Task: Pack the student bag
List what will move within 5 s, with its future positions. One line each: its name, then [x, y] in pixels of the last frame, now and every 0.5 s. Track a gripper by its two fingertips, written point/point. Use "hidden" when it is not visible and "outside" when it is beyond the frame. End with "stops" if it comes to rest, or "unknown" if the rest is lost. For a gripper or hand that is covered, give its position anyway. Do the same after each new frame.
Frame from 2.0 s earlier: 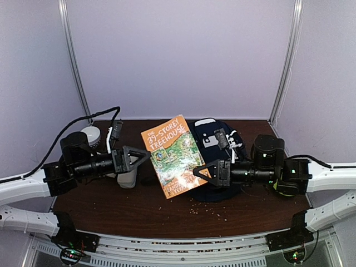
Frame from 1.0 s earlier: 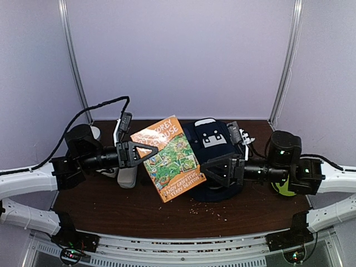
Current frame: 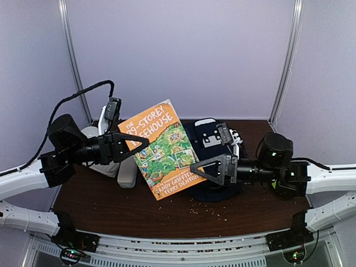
orange paperback book: [163, 150] [164, 145] [196, 137] [251, 141] [269, 152] [271, 153] [271, 152] [265, 154] [254, 162] [244, 170] [237, 173]
navy blue backpack: [203, 160] [203, 160] [203, 160] [203, 160] [203, 160] [203, 160] [204, 160] [205, 158] [204, 152] [203, 149] [205, 153]
left gripper: [149, 142]/[147, 144] [150, 138]/[148, 140] [149, 134]/[144, 132] [177, 162]/[173, 155] [208, 184]/[206, 175] [225, 188]/[223, 181] [219, 185]/[217, 182] [217, 161]/[216, 159] [214, 143]/[213, 141] [215, 136]/[214, 134] [220, 150]/[219, 147]
right gripper: [190, 168]/[194, 167] [188, 167]/[191, 168] [214, 158]/[216, 160] [257, 159]/[259, 159] [273, 168]/[275, 168] [276, 169]/[278, 169] [275, 169]/[277, 169] [271, 170]/[274, 170] [262, 177]/[264, 176] [252, 183]/[254, 182] [244, 184]/[246, 184]

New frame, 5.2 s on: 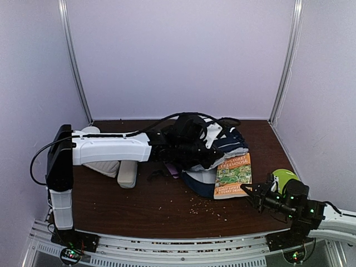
orange paperback book: [233, 176] [223, 173] [214, 171] [204, 164] hidden hidden [204, 157] [203, 156] hidden [202, 153] [203, 155]
left gripper: [222, 156]/[221, 154] [224, 154]/[223, 152] [226, 152]/[225, 150] [224, 155]/[223, 153] [223, 155]/[222, 153] [223, 152]/[222, 149] [224, 147]/[222, 145] [224, 147]/[223, 145] [223, 150]/[222, 148] [217, 140]/[216, 138] [218, 142]/[217, 139]
right gripper: [240, 186]/[243, 186] [230, 181]/[232, 182] [220, 176]/[222, 178] [211, 173]/[214, 174] [209, 170]/[212, 170] [211, 169]/[214, 167] [213, 169]/[216, 166] [212, 170]/[217, 165] [214, 167]/[219, 162] [217, 166]/[225, 160] [244, 162]/[254, 159]

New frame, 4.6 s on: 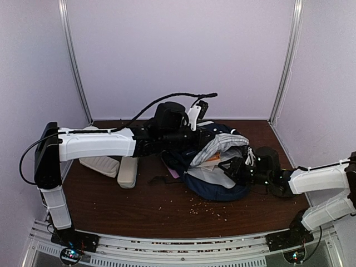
cream quilted pencil pouch: [100, 164] [100, 164] [100, 164] [100, 164] [100, 164] [100, 165] [99, 165] [101, 141] [161, 136] [185, 129] [193, 135]
left gripper: [215, 136]/[214, 134] [219, 143]/[218, 141] [198, 156]/[195, 148] [135, 169]/[136, 161] [101, 174]/[114, 160] [101, 177]/[113, 165] [102, 177]/[112, 167] [107, 155]/[104, 150] [159, 160]/[156, 157] [182, 155]/[179, 154] [188, 161]/[186, 159]
right gripper: [218, 165]/[228, 160] [253, 161]/[263, 158] [250, 159]/[260, 156] [228, 163]/[236, 159] [224, 161]/[232, 158] [229, 163]/[238, 160] [231, 162]/[240, 159] [226, 164]/[234, 161] [207, 160]/[215, 157] [193, 160]/[200, 156] [191, 153]/[196, 153]

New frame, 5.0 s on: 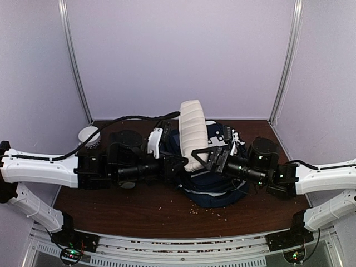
cream quilted pencil pouch: [194, 136] [198, 136] [229, 132] [262, 146] [265, 159] [265, 160] [261, 161] [246, 172] [231, 182] [216, 189] [200, 185]
left gripper: [189, 161]/[186, 160] [192, 162]/[190, 160] [196, 174]/[191, 167] [201, 191]/[200, 182] [213, 198]/[215, 191] [214, 191]/[214, 189] [211, 177]/[210, 174] [208, 172]/[207, 170] [205, 167]/[204, 165] [201, 163]/[200, 160] [201, 159]/[200, 156]
right gripper: [191, 152]/[196, 152] [191, 151]/[194, 152] [221, 148]/[224, 149] [253, 162]/[256, 163] [256, 175]/[259, 175] [257, 176]/[260, 175] [253, 177]/[256, 176] [240, 185]/[243, 184] [227, 194]/[229, 192] [212, 198]/[214, 195] [194, 193]/[197, 192]

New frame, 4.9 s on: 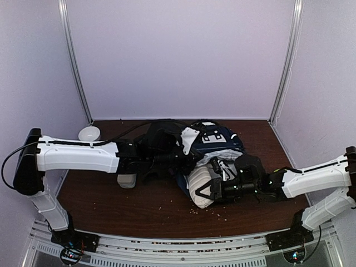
cream quilted pencil pouch: [201, 185] [196, 185] [199, 184] [201, 183] [203, 181] [198, 177] [190, 171] [186, 167] hidden [191, 168] [195, 167]
right gripper: [195, 192]/[197, 191] [191, 196]/[194, 194] [197, 196]/[199, 194] [202, 193]/[204, 191] [206, 190]/[209, 188] [200, 183]/[203, 182] [190, 177]/[193, 175] [187, 174]/[190, 171] [185, 171]/[189, 167] [193, 171]/[200, 166] [204, 172]/[210, 169]

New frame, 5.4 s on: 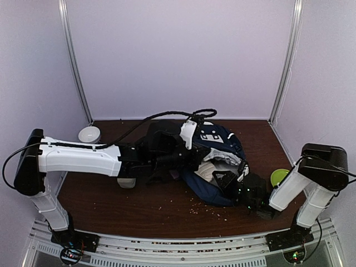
navy blue backpack: [205, 161] [201, 159] [185, 156] [181, 156] [181, 156] [180, 163] stops
left gripper: [210, 151]/[209, 149] [212, 147]/[211, 144] [213, 149]/[212, 147] [206, 149]/[205, 147] [197, 149]/[196, 146] [198, 173]/[195, 166] [143, 161]/[139, 150] [130, 168]/[136, 157] [120, 177]/[136, 166] [116, 180]/[135, 170] [116, 179]/[133, 171]
right gripper: [213, 173]/[217, 171] [209, 165]/[212, 164] [197, 161]/[200, 159] [199, 160]/[206, 157] [207, 161]/[218, 155] [229, 159]/[238, 155] [234, 159]/[243, 155] [235, 160]/[244, 157] [236, 161]/[246, 158] [238, 162]/[247, 159] [239, 162]/[249, 159]

